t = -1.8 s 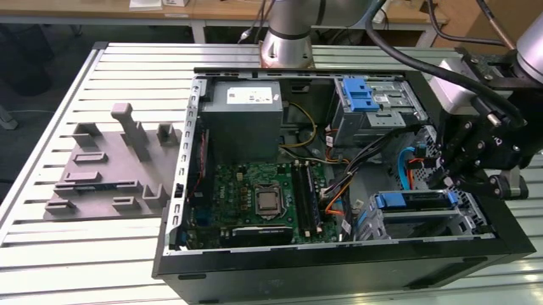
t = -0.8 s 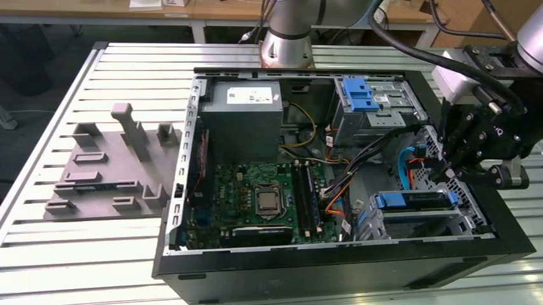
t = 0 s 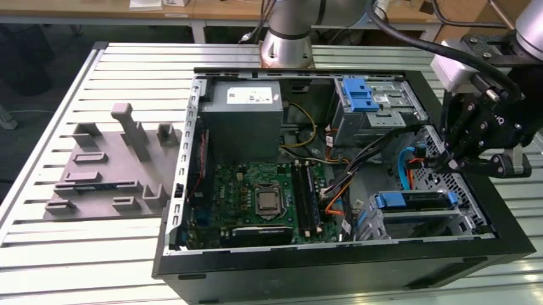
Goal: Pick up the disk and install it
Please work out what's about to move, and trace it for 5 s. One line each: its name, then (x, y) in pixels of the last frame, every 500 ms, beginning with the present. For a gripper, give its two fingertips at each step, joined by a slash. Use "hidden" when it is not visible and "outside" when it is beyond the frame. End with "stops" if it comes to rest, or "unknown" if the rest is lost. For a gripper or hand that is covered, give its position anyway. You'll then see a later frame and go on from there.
gripper: (441, 168)/(441, 169) (439, 161)/(439, 161) (438, 160)/(438, 160) (438, 158)/(439, 161) (436, 154)/(438, 159) (434, 153)/(439, 162) (430, 150)/(435, 158) (429, 149)/(433, 158) (427, 148)/(434, 160) (429, 151)/(435, 163) (427, 152)/(434, 164)

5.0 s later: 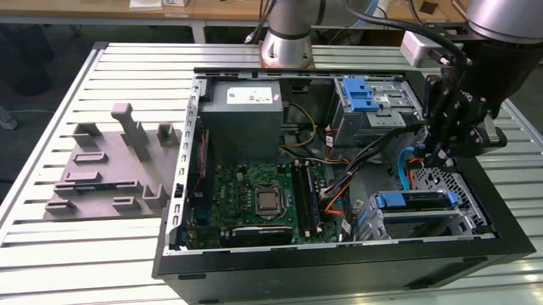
gripper: (427, 152)/(434, 164) (427, 153)/(433, 164) (428, 157)/(432, 163) (429, 158)/(431, 162) (429, 159)/(431, 163) (429, 165)/(431, 168) (433, 173)/(435, 176) (431, 174)/(434, 178) (430, 176)/(432, 180) stops

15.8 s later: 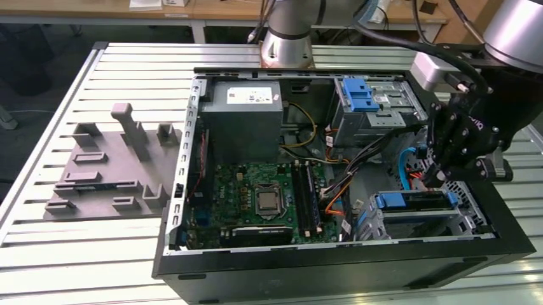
gripper: (431, 183)/(431, 183) (425, 183)/(425, 183) (427, 178)/(427, 179) (429, 172)/(429, 172) (429, 167)/(429, 168) (427, 163)/(427, 164) (425, 160)/(425, 160) (425, 155)/(425, 155) (425, 149)/(426, 150) (423, 145)/(424, 145) (421, 142)/(422, 143)

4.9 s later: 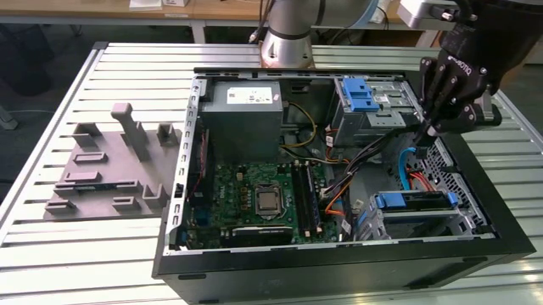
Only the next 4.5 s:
gripper: (422, 142)/(422, 143) (419, 141)/(422, 145) (418, 141)/(422, 149) (416, 143)/(421, 151) (415, 146)/(419, 154) (415, 151)/(417, 155) (413, 151)/(415, 154) (411, 149)/(413, 152) (412, 154)/(414, 157) (412, 155)/(414, 158)

